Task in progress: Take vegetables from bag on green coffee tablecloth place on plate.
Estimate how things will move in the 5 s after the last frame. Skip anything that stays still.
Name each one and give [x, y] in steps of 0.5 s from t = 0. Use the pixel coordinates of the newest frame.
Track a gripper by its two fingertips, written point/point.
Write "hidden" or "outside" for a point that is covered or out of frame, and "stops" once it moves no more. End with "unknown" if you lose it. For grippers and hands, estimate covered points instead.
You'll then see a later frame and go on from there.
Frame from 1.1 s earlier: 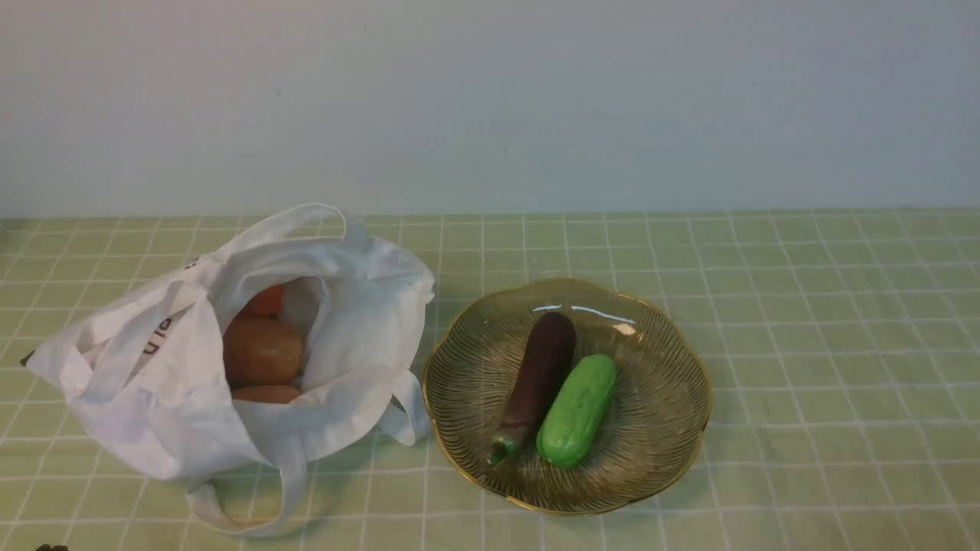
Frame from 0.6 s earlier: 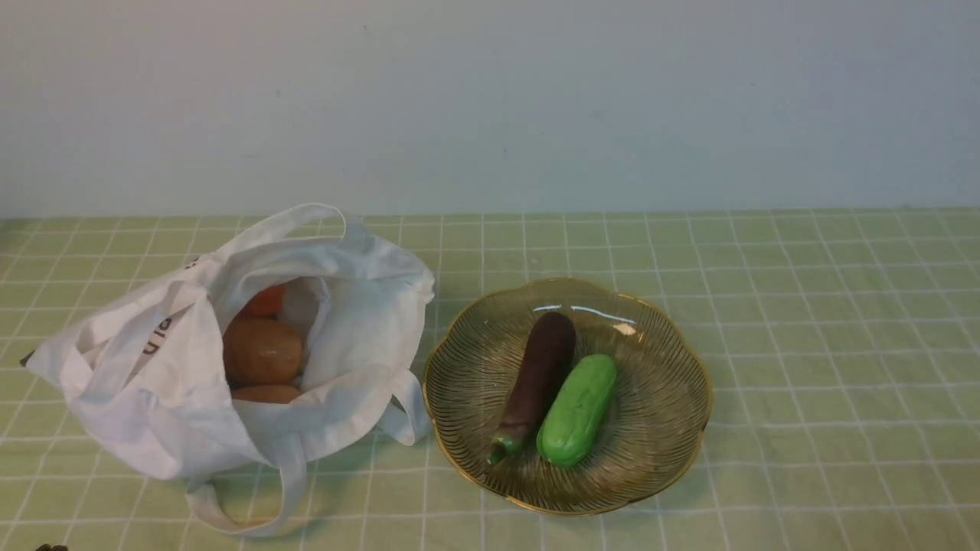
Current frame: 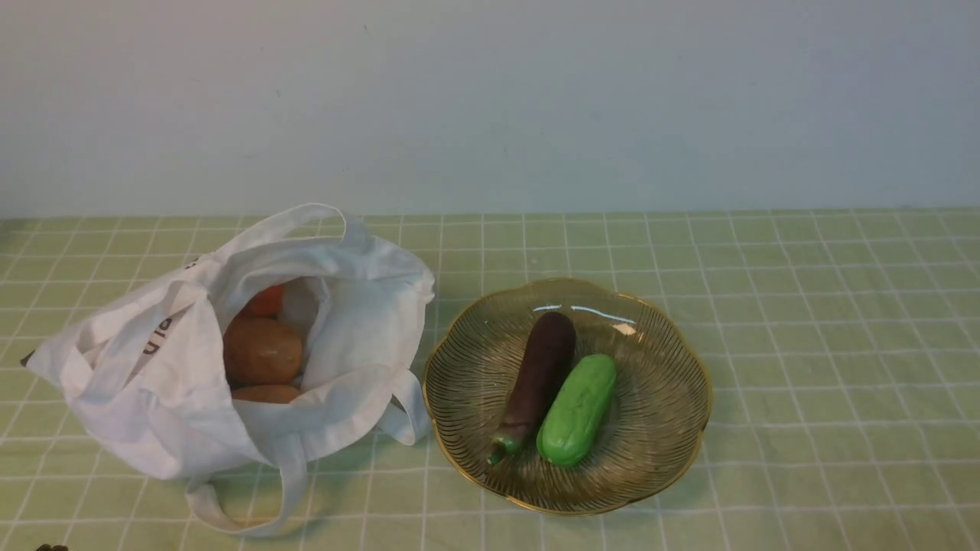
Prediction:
brown potato: [257, 350] [257, 350] [257, 350] [257, 350] [257, 349] [252, 342] [248, 337] [242, 340] [340, 328] [470, 344] [489, 358]
robot's left gripper: outside [50, 502]/[50, 502] outside [166, 306]/[166, 306] [311, 348]/[311, 348] [259, 320]/[274, 335] [247, 311]/[296, 366] [240, 332]/[289, 373] [281, 286]/[345, 318] [491, 319]/[545, 361] [491, 332]/[543, 378]

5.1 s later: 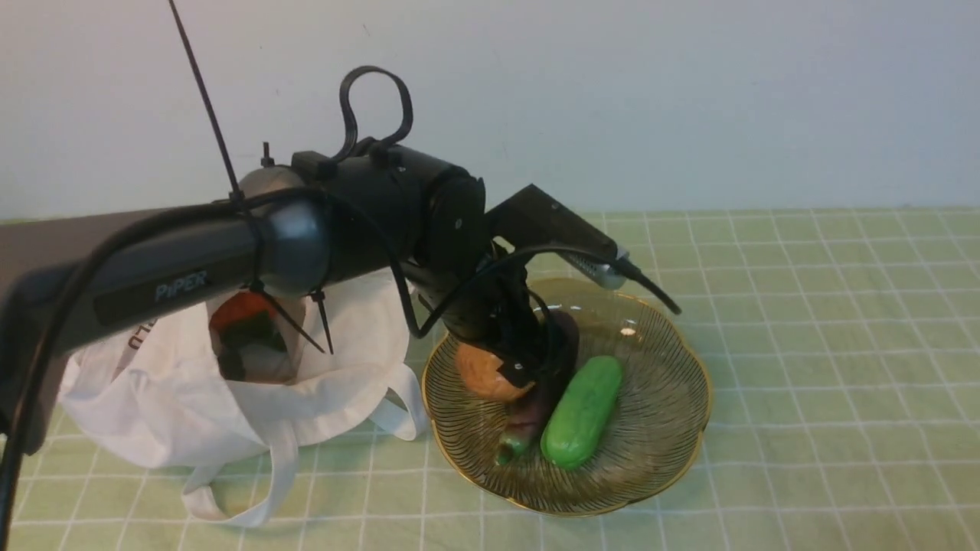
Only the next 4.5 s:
brown potato: [495, 361] [494, 393] [493, 412] stops
robot's left gripper: [490, 325]/[544, 371] [479, 233]/[511, 251] [375, 87]/[375, 87] [144, 209]/[144, 209] outside outside outside stops

